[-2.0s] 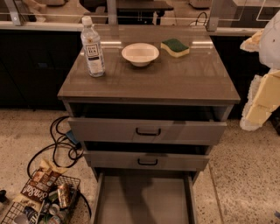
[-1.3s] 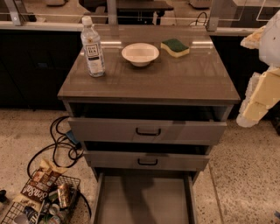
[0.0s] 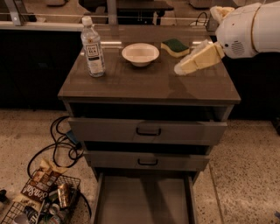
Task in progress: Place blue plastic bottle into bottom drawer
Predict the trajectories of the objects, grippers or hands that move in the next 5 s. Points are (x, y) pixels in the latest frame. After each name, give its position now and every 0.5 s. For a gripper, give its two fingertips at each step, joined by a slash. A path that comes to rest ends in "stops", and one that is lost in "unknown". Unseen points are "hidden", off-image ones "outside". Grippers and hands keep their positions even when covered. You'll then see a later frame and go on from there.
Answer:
white robot gripper with yellow fingers: (178, 70)/(213, 10) (160, 58)/(199, 6) (154, 54)/(194, 4) (139, 55)/(176, 10) (120, 53)/(154, 14) (106, 54)/(139, 19) (97, 57)/(129, 26) (90, 59)/(121, 30) (83, 60)/(113, 32) (82, 57)/(104, 35) (82, 53)/(95, 39)

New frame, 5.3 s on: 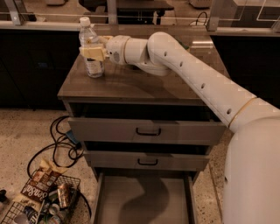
clear plastic bottle with white cap: (91, 50) (90, 52) (94, 54) (102, 58) (115, 76) (130, 104) (138, 124) (141, 134) (146, 147) (153, 162) (154, 176)
white robot gripper with yellow fingers: (81, 51)/(89, 41) (80, 52)/(88, 41) (84, 55)/(92, 43) (92, 62)/(100, 47) (104, 80)/(113, 63) (119, 110)/(129, 90) (128, 132)/(137, 110) (131, 141)/(141, 119) (138, 155)/(147, 133) (146, 170)/(154, 149) (147, 185)/(155, 163)

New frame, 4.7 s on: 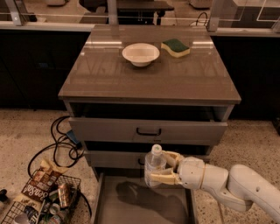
clear plastic bottle with white cap: (155, 167) (153, 178) (153, 182) (149, 183) (145, 184) (141, 188) (135, 194) (131, 195) (127, 196) (124, 197) (120, 198)
white robot gripper with yellow fingers: (148, 175)/(156, 154) (146, 187)/(155, 164) (146, 190)/(154, 169) (143, 190)/(150, 171) (139, 190)/(146, 173) (136, 194)/(142, 176) (131, 199)/(137, 183) (127, 200)/(133, 184) (123, 201)/(129, 185) (119, 202)/(125, 186) (115, 203)/(121, 188)

